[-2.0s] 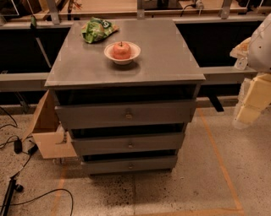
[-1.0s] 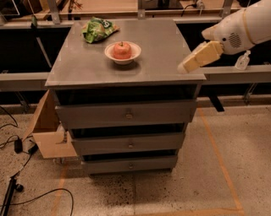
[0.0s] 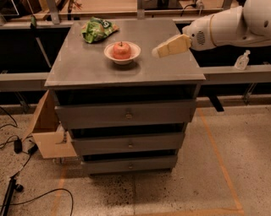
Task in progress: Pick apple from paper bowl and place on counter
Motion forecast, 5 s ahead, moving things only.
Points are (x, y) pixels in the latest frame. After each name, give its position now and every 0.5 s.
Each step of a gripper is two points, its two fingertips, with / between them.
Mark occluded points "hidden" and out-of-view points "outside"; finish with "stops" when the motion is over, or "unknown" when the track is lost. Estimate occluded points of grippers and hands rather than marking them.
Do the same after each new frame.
red apple: (122, 51) (122, 51) (122, 51) (122, 51) (122, 51) (122, 51) (122, 51) (121, 51) (121, 51) (121, 49) (125, 41)
robot gripper: (153, 54)/(159, 47) (140, 55)/(146, 48) (129, 55)/(135, 48) (119, 51)/(124, 45) (112, 50)/(117, 43) (109, 50)/(113, 43) (110, 52)/(113, 46) (110, 55)/(113, 47) (110, 56)/(113, 48) (110, 53)/(113, 46) (113, 44)/(116, 38)

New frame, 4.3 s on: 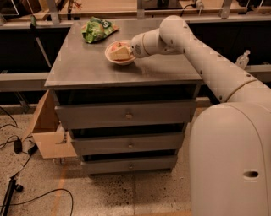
red apple: (120, 52) (124, 43) (127, 35) (131, 26) (145, 21) (158, 32) (160, 42) (158, 50) (156, 54) stops
robot gripper: (109, 56)/(112, 49) (112, 47)/(115, 40) (115, 38)/(118, 32) (119, 29)/(122, 23) (133, 24)/(135, 19) (146, 34)/(148, 28) (148, 43)/(150, 38) (146, 52)/(148, 46) (144, 57)/(147, 50) (143, 59)/(146, 50) (142, 61)/(146, 49)

